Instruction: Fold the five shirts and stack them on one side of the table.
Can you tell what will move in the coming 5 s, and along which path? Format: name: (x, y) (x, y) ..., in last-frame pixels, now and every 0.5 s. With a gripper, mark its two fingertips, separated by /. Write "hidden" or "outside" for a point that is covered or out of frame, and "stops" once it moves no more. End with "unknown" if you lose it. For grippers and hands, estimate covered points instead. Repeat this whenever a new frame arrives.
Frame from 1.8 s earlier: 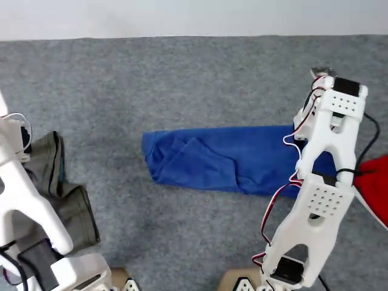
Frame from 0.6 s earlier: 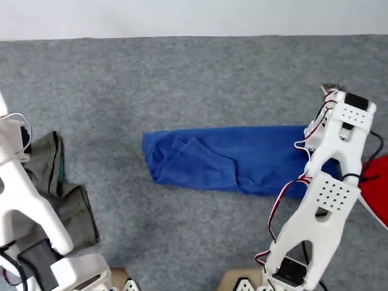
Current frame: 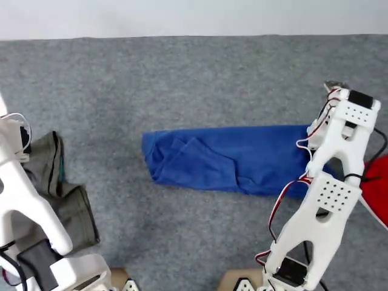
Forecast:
blue shirt: (240, 159) (240, 159) (223, 159) (203, 158) (195, 157) (192, 157) stops
left gripper: (24, 159)/(19, 160) (30, 156)/(25, 158) (44, 153)/(39, 154) (45, 154)/(40, 155) (42, 155)/(37, 156) (35, 158)/(30, 159) (29, 160)/(24, 161) (26, 161)/(21, 162) (24, 162)/(19, 163) stops
right gripper: (316, 155)/(321, 158) (318, 153)/(323, 155) (261, 141)/(266, 140) (205, 138)/(210, 136) (180, 140)/(184, 136) (168, 138)/(173, 135) (162, 139)/(167, 135) (176, 149)/(184, 141) (191, 158)/(201, 148) (176, 189)/(185, 178) (188, 161)/(198, 149)

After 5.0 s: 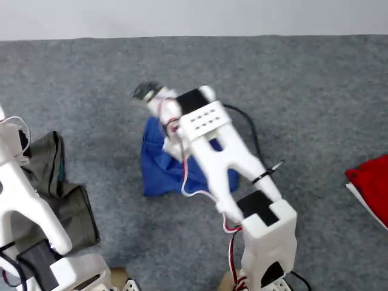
right gripper: (188, 161)/(198, 149) (168, 180)/(177, 166) (161, 181)/(171, 166) (156, 179)/(167, 163) (153, 184)/(162, 168) (156, 181)/(164, 167) (153, 183)/(159, 171) (154, 185)/(160, 174) (156, 187)/(161, 178) (161, 188)/(166, 180) (184, 186)/(189, 177)

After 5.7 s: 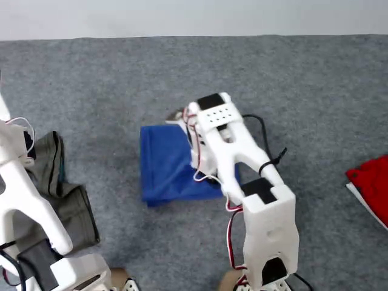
blue shirt: (190, 164) (190, 164) (190, 164) (190, 164) (200, 160) (218, 155) (235, 150) (238, 146) (242, 142) (244, 139) (244, 139)
left gripper: (28, 164)/(23, 165) (32, 162)/(27, 163) (34, 161)/(29, 162) stops
right gripper: (215, 183)/(220, 171) (215, 162)/(227, 152) (213, 155)/(229, 147) (210, 158)/(228, 151) (221, 154)/(237, 148) (242, 145)/(252, 141) (262, 136)/(267, 134) (264, 124)/(273, 126) (265, 112)/(279, 118) (261, 105)/(279, 115) (250, 123)/(273, 140)

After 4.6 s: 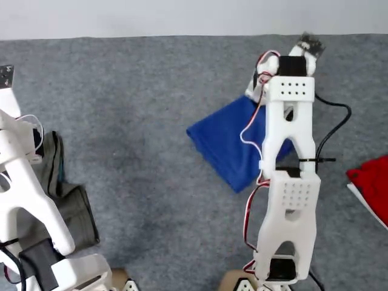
blue shirt: (244, 139) (244, 139) (244, 139) (242, 137) (252, 134) (304, 138) (353, 149) (378, 167) (387, 180) (387, 185) (387, 186)
left gripper: (36, 161)/(31, 162) (36, 161)/(31, 162) (36, 161)/(31, 162) (36, 161)/(31, 162) (36, 161)/(31, 162) (36, 161)/(32, 162) (40, 160)/(35, 161) (44, 158)/(39, 159) stops
right gripper: (255, 109)/(275, 119) (248, 127)/(273, 145) (242, 138)/(272, 164) (249, 140)/(263, 152) (266, 137)/(271, 139) (318, 135)/(323, 137) (367, 142)/(370, 146) (387, 153)/(387, 157) outside outside outside

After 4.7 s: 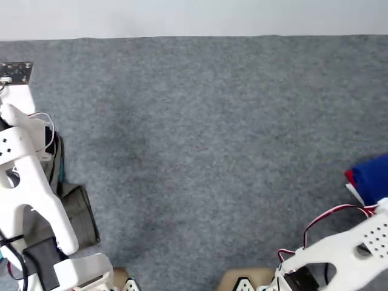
dark olive shirt with white print: (41, 200) (41, 200) (41, 200) (41, 200) (41, 200) (41, 200) (41, 200) (41, 198) (39, 183) (57, 156) (113, 138)
left gripper: (44, 158)/(39, 159) (44, 158)/(39, 159) (45, 159)/(40, 160) (45, 159)/(40, 160) (50, 166)/(41, 165) (72, 201)/(48, 188) (81, 218)/(52, 202) (71, 214)/(53, 203) (61, 189)/(56, 186) (90, 139)/(85, 136) (153, 98)/(148, 95)
right gripper: outside outside outside outside (368, 147)/(380, 154) (340, 164)/(354, 169) (329, 171)/(344, 175) (330, 170)/(344, 174) (331, 170)/(346, 173) (331, 170)/(346, 173) (328, 174)/(344, 178)

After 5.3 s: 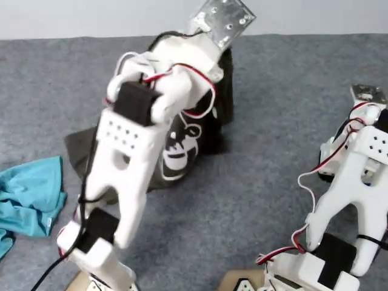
dark olive shirt with white print: (155, 135) (144, 141) (133, 148) (123, 153) (119, 155) (118, 155) (130, 137) (150, 126) (158, 146) (161, 155) (161, 156)
left gripper: (194, 96)/(189, 92) (145, 110)/(141, 107) (97, 124)/(92, 122) (56, 138)/(51, 136) (45, 150)/(40, 149) (43, 146)/(38, 144) (50, 116)/(45, 114) (74, 107)/(69, 105) (81, 141)/(76, 139) (83, 176)/(78, 174) (83, 173)/(78, 170)
right gripper: (324, 180)/(341, 184) (275, 171)/(292, 170) (227, 161)/(244, 155) (186, 154)/(203, 144) (178, 153)/(192, 144) (181, 138)/(186, 135) (202, 102)/(207, 99) (230, 95)/(234, 92) (238, 132)/(243, 129) (239, 154)/(244, 152) (233, 157)/(244, 154)

